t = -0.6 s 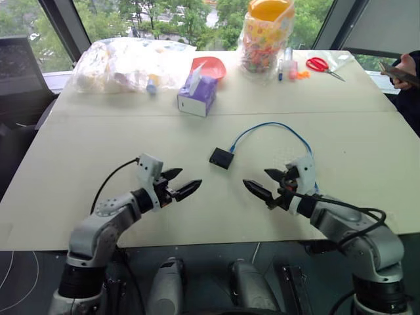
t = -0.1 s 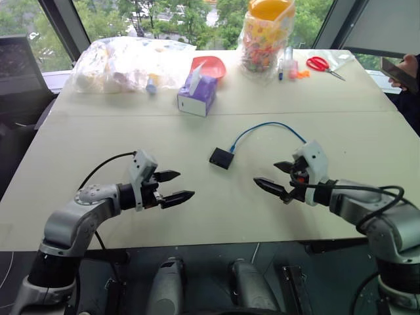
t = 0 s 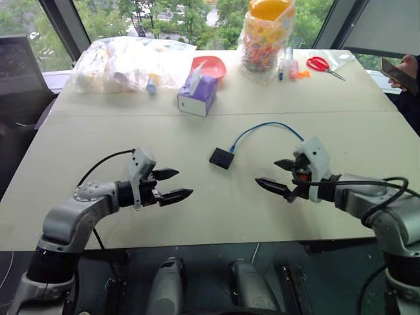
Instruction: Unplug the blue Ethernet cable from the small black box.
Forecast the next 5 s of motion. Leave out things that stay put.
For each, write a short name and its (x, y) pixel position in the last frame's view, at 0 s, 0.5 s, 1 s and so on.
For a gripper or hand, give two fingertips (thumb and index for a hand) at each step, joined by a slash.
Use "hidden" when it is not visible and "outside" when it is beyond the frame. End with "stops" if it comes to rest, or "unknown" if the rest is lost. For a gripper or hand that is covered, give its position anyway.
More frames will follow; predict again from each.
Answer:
small black box: (222, 158) (221, 157) (220, 157) (220, 156) (219, 156) (213, 152) (204, 132) (202, 134) (201, 136) (198, 138) (190, 148)
blue Ethernet cable: (284, 140) (283, 140) (283, 139) (282, 139) (282, 139) hidden (273, 130) (273, 135) (272, 139) (270, 143) (266, 151)
dark smartphone: (399, 75) (399, 74) (399, 73) (399, 73) (398, 73) (389, 72) (385, 70) (387, 72) stops
left gripper: (179, 172)/(194, 190) (179, 166)/(194, 185) (180, 160)/(195, 179) (179, 157)/(194, 176) (175, 160)/(192, 179) (167, 162)/(186, 180) (169, 157)/(186, 173) (180, 149)/(192, 161) (192, 141)/(198, 150) (198, 138)/(201, 145) (190, 146)/(192, 155)
right gripper: (274, 163)/(255, 179) (266, 153)/(249, 171) (259, 143)/(244, 163) (250, 134)/(240, 154) (231, 140)/(228, 152) (220, 144)/(221, 148) (216, 128)/(217, 132) (216, 130)/(216, 135) (215, 132)/(216, 137) (217, 133)/(217, 143) (225, 133)/(221, 167)
human hand: (396, 66)/(382, 73) (396, 65)/(382, 72) (396, 64)/(382, 70) (396, 64)/(383, 70) (395, 65)/(383, 71) (387, 65)/(380, 77) (383, 61)/(377, 76) (384, 62)/(378, 77) stops

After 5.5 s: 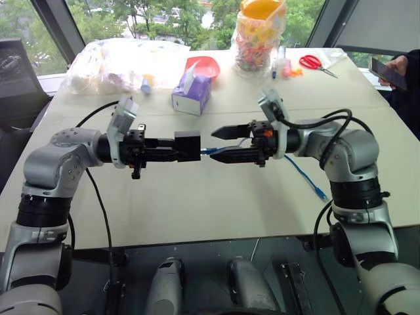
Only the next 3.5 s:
small black box: (187, 146) (186, 147) (185, 150) (185, 151) (185, 152) (178, 152) (184, 155) (200, 148)
blue Ethernet cable: (270, 156) (270, 157) (269, 159) (269, 161) (269, 161) (276, 161) (285, 153) (290, 150)
left gripper: (186, 143)/(187, 155) (185, 145)/(186, 156) (184, 147)/(185, 158) (184, 148)/(185, 160) (184, 149)/(185, 161) (177, 150)/(178, 161) (183, 153)/(184, 163) (199, 147)/(201, 155)
right gripper: (211, 135)/(209, 156) (208, 142)/(206, 159) (205, 149)/(203, 162) (204, 153)/(201, 163) (203, 155)/(200, 162) (211, 151)/(209, 157) (228, 136)/(226, 141) (251, 116)/(238, 125)

